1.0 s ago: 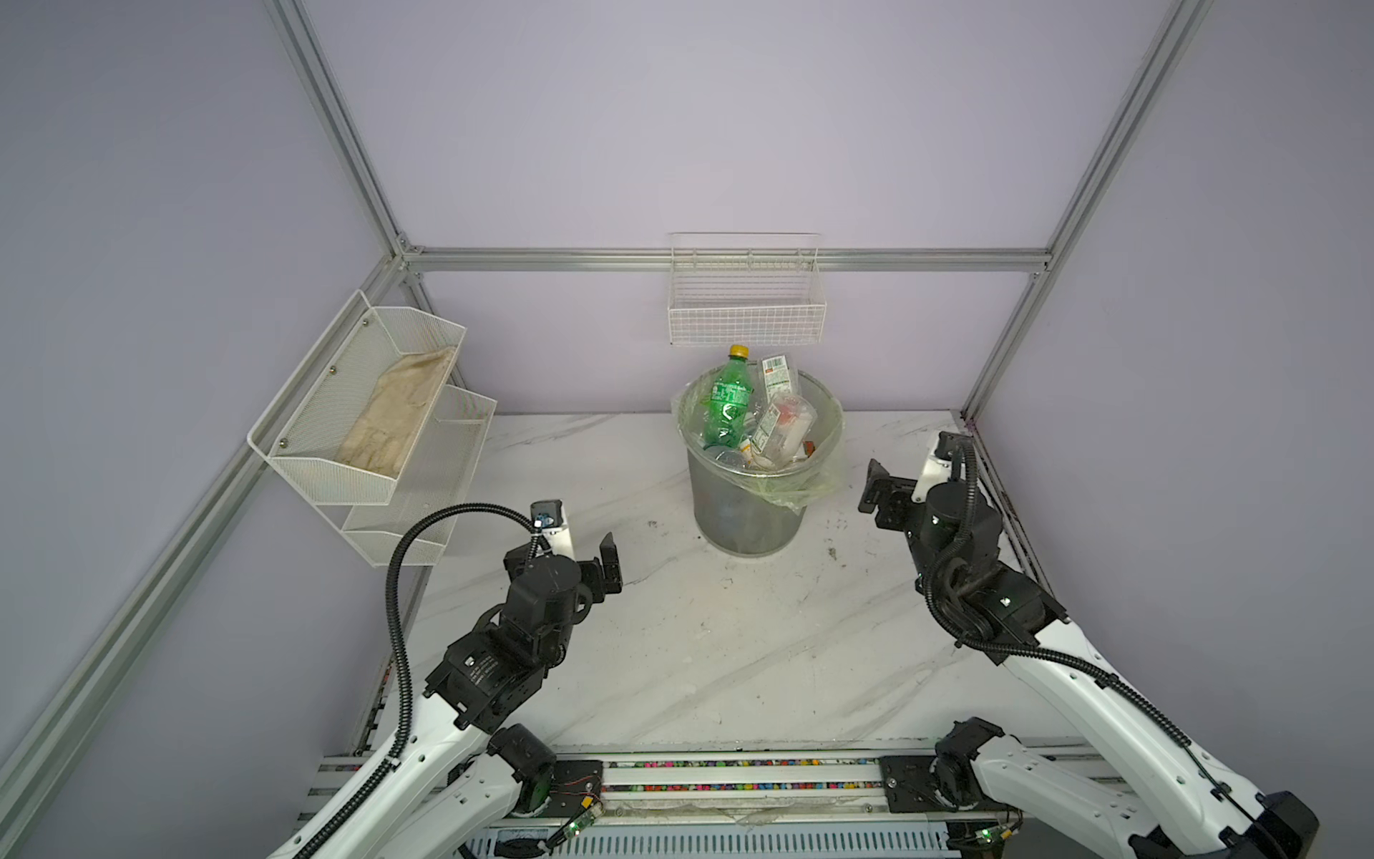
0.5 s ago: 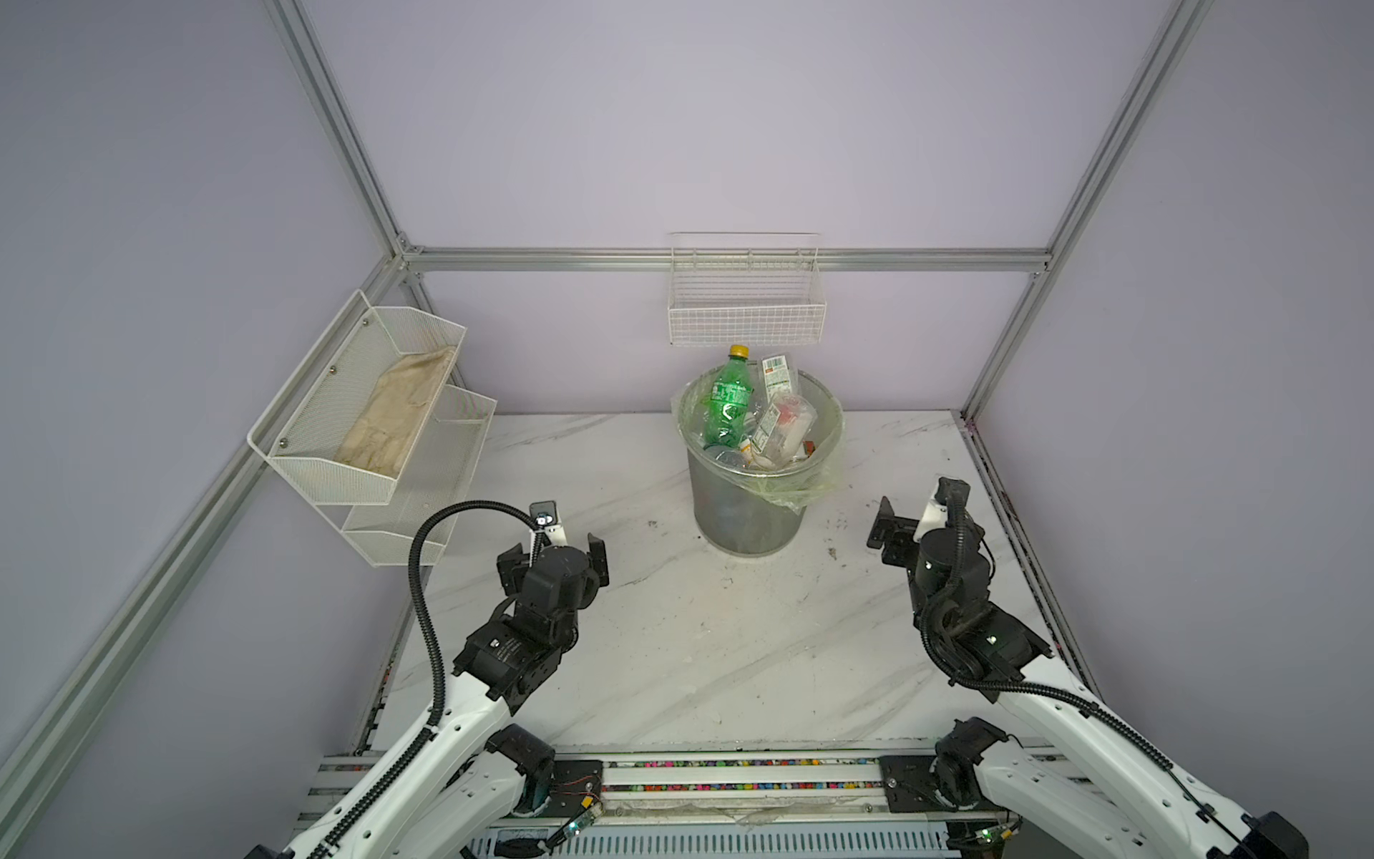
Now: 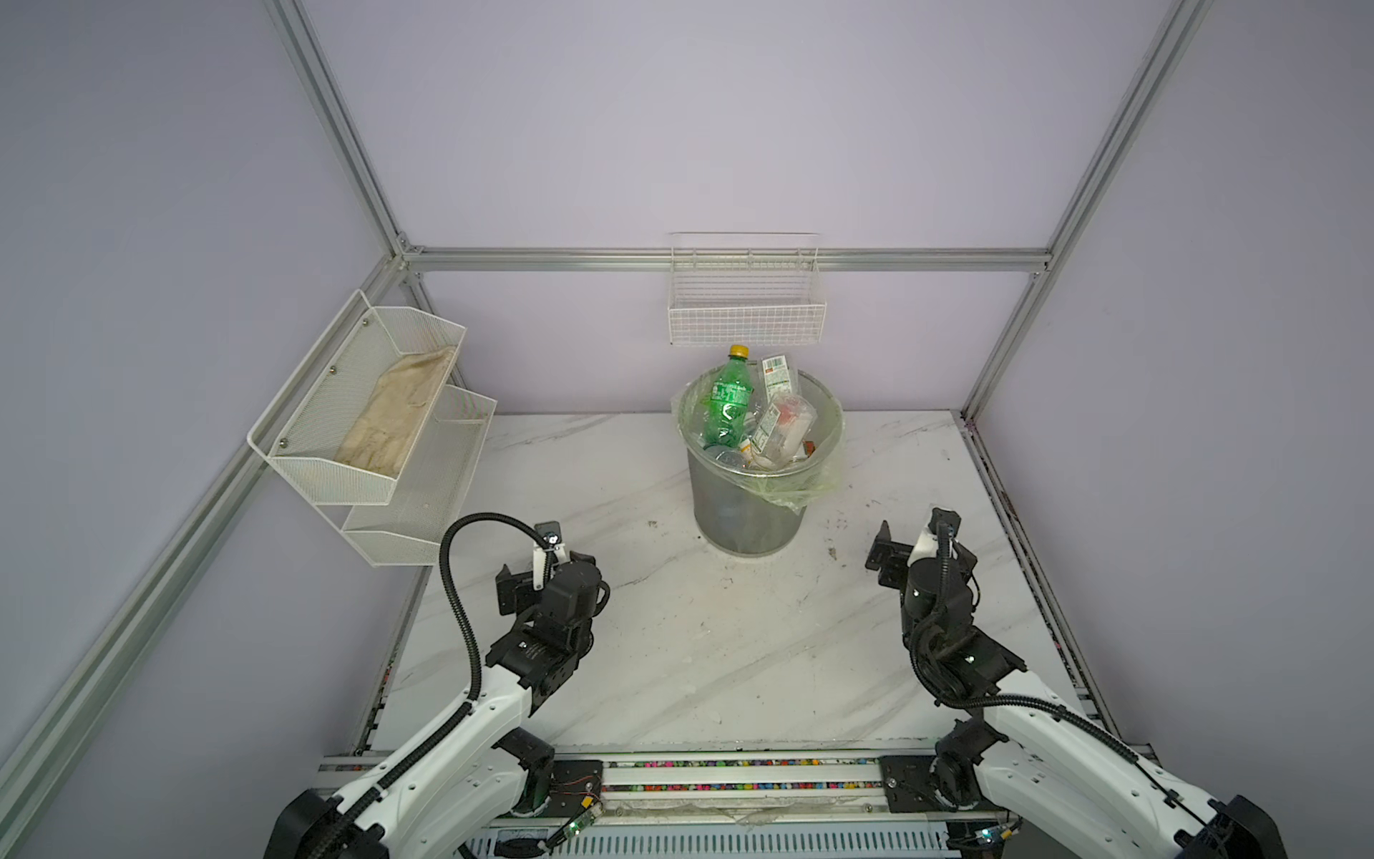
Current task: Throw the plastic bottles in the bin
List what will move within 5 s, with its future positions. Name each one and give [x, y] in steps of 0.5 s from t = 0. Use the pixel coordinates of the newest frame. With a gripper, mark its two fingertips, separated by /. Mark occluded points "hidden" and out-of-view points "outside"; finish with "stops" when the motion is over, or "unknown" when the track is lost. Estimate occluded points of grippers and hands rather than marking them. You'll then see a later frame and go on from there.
robot's left gripper: [507, 566]/[569, 554] [503, 567]/[561, 551] [491, 558]/[549, 535] [486, 558]/[543, 533] [491, 555]/[548, 532] [527, 539]/[585, 535] [536, 536]/[593, 537] [517, 526]/[572, 523] [527, 534]/[580, 533] stops
robot's right gripper: [885, 524]/[947, 536] [893, 527]/[952, 544] [905, 510]/[961, 532] [906, 507]/[962, 529] [902, 527]/[957, 547] [878, 528]/[933, 536] [862, 517]/[916, 521] [883, 486]/[935, 498] [883, 486]/[935, 498] [871, 491]/[922, 497] [870, 492]/[921, 497]

